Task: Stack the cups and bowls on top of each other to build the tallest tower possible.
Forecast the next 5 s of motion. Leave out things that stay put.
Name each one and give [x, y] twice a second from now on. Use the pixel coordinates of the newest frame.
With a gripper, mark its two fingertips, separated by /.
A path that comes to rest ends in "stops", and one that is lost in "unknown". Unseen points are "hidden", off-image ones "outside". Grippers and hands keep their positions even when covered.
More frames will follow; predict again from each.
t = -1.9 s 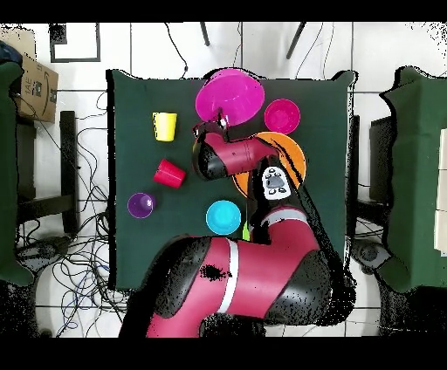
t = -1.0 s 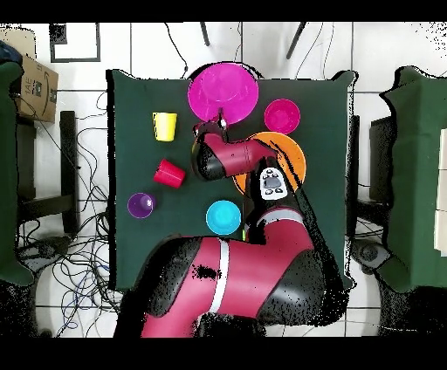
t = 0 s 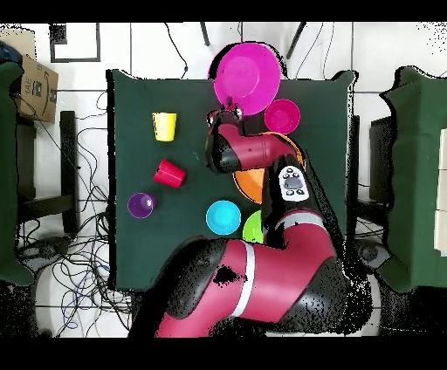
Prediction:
large magenta bowl: [247, 79] [245, 81] [241, 90] [237, 102] [233, 111] [220, 121] [204, 147] [191, 140] [182, 151] [178, 158] [199, 158]
gripper: [227, 98]/[227, 98] [227, 99]/[227, 99] [222, 109]/[222, 109] [217, 120]/[217, 120] [210, 128]/[210, 128] [195, 136]/[195, 136] [175, 146]/[175, 146] [165, 150]/[165, 150] [159, 161]/[159, 161] [159, 168]/[159, 168] [173, 167]/[173, 167]

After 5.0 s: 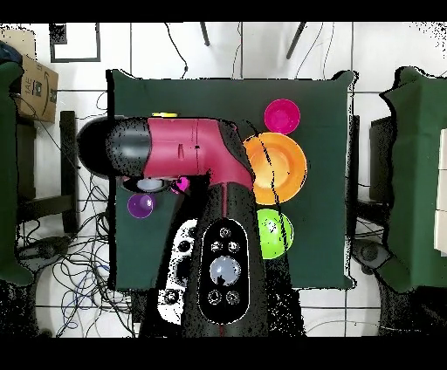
large magenta bowl: [199, 158] [232, 161] [257, 163] [268, 158] [270, 152] [275, 154] [277, 158] [273, 163] stops
gripper: [173, 167]/[173, 167] [204, 174]/[204, 174] [223, 176]/[223, 176] [231, 168]/[231, 168] [235, 159]/[235, 159] [242, 155]/[242, 155] [246, 157]/[249, 157] [243, 158]/[257, 157] [245, 158]/[258, 157] [246, 158]/[260, 157] [245, 163]/[259, 163]

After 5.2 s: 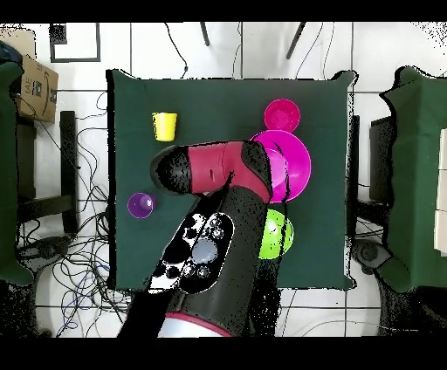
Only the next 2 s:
gripper: [243, 165]/[257, 166] [227, 168]/[243, 170] [220, 166]/[236, 168] [207, 164]/[222, 167] [206, 169]/[220, 173]

